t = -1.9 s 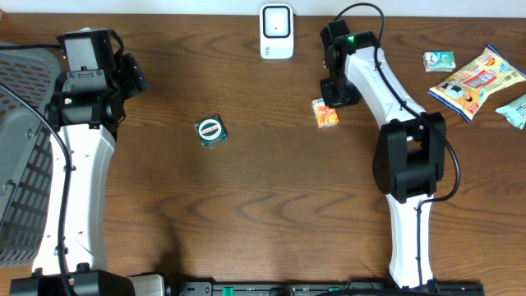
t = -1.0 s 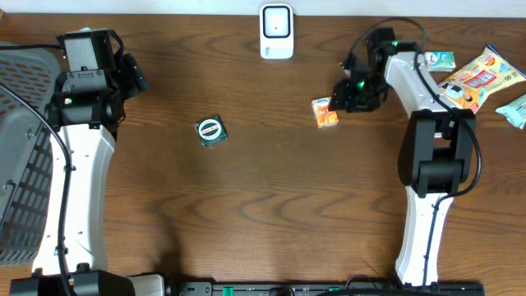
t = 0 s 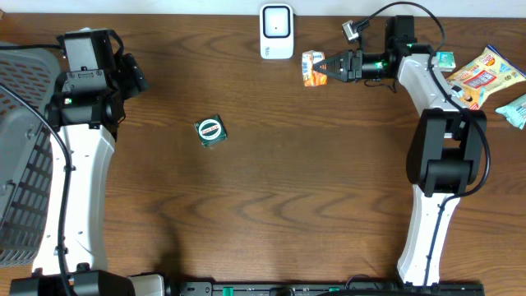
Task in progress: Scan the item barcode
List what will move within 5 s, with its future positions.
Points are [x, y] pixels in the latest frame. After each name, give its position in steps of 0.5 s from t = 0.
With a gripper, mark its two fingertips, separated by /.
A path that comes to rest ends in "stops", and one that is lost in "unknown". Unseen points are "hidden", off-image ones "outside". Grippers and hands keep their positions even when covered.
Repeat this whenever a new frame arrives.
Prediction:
small orange packet: [314, 68] [300, 84] [291, 93] hidden hidden hidden [432, 79] [428, 80] [423, 82] stops
robot's right gripper: [315, 67]/[315, 67] [290, 78]/[290, 78] [294, 41]/[294, 41] [283, 9]/[283, 9] [311, 5]/[311, 5] [430, 39]/[444, 39] [396, 39]/[427, 49] [282, 55]/[309, 52] [206, 114]/[236, 95] [199, 146]/[223, 124] [212, 142]/[229, 126]

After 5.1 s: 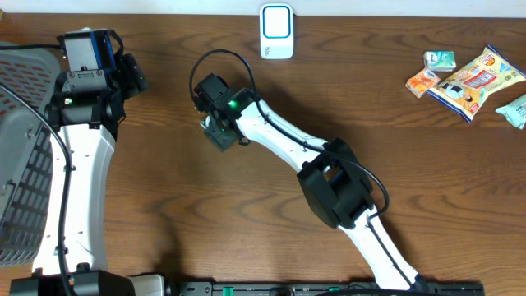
dark green box with white ring: [215, 128] [233, 110] [233, 110] [233, 110] [233, 110] hidden [290, 113] [295, 120] [298, 124] stops
robot's right gripper: [221, 139]/[239, 124] [258, 101]/[280, 92] [219, 100]/[248, 86] [217, 95]/[245, 81] [212, 115]/[239, 98] [231, 118]/[249, 106] [268, 118]/[285, 107] [289, 124]/[312, 106] [277, 116]/[305, 99] [276, 120]/[304, 104] [279, 126]/[303, 112]

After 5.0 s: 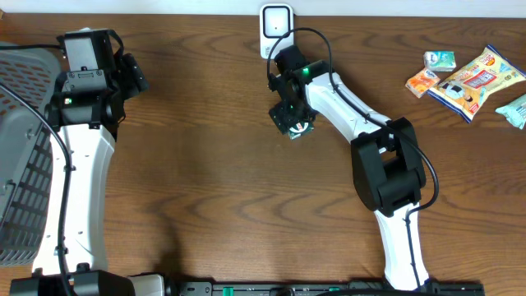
dark green box with white ring: [298, 124] [298, 124] [295, 119] [293, 100] [292, 80] [293, 39] hidden hidden hidden hidden [442, 39]
robot's right gripper: [279, 126]/[303, 112] [280, 125]/[302, 113] [281, 121]/[298, 113] [273, 86]/[286, 85] [281, 67]/[285, 68] [283, 38]/[298, 35] outside [272, 10]/outside [270, 18]/[280, 3] [277, 12]/outside [402, 3]/outside

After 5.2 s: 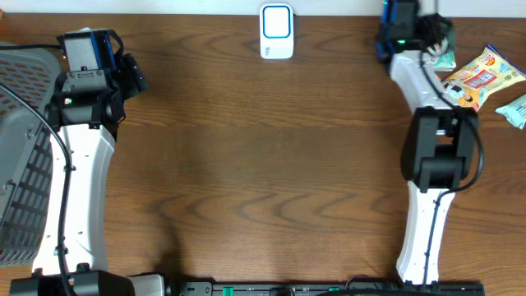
dark green box with white ring: [442, 39] [447, 52] [451, 64] [455, 76] stops
robot's right gripper: [436, 37]/[456, 29] [419, 67]/[457, 58] [425, 50]/[479, 51] [408, 113]/[465, 113] [378, 152]/[426, 150] [375, 154]/[422, 152] [366, 148]/[409, 140] [362, 162]/[406, 152] [366, 166]/[410, 157] [369, 172]/[414, 164] [369, 172]/[414, 164]

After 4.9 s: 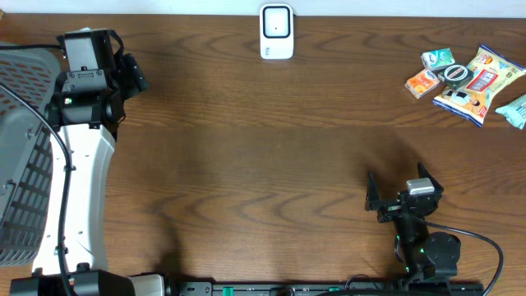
robot's left gripper: [81, 88]/[126, 72] [81, 88]/[126, 72] [81, 88]/[126, 72] [81, 88]/[126, 72] [81, 88]/[126, 72] [81, 88]/[126, 72] [82, 91]/[127, 76] [102, 128]/[145, 115] [114, 157]/[158, 149] [121, 159]/[165, 154] [124, 168]/[168, 164]

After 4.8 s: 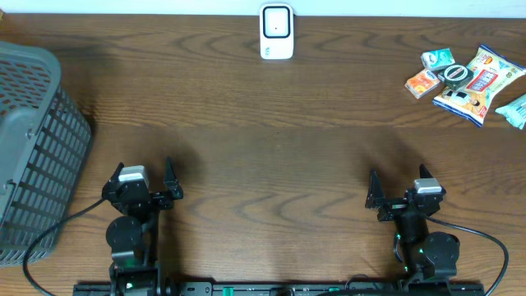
robot's left gripper: [122, 163]/[166, 158] [124, 169]/[169, 167] [125, 169]/[170, 167] [127, 170]/[170, 166] [136, 168]/[180, 167] stops

